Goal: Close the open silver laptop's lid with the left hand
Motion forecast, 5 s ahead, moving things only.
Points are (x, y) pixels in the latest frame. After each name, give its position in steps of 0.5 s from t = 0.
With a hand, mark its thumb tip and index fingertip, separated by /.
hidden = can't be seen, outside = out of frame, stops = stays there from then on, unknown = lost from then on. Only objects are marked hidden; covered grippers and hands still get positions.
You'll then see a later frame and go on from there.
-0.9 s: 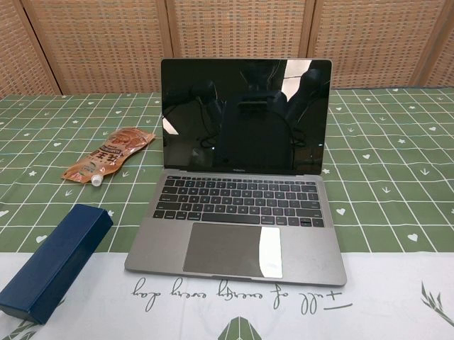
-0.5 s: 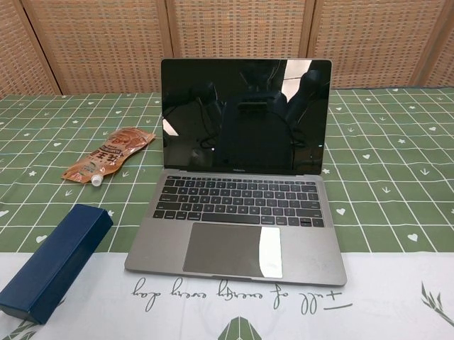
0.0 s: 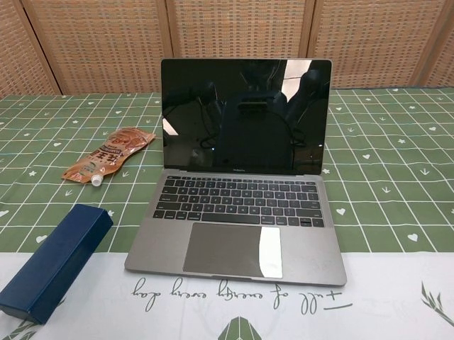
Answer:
silver laptop: (240, 174) (240, 174) (240, 174) (240, 174) (240, 174) (240, 173) (241, 176) (241, 194) (240, 226) stops
left robot hand: outside (30, 55)/(85, 35) (87, 41)/(136, 30) (172, 33)/(209, 32) (209, 47)/(235, 50) (221, 52)/(240, 63) (221, 57)/(240, 69) (201, 97)/(224, 114) (178, 166)/(209, 189) (178, 209)/(206, 232) (172, 216)/(200, 223)

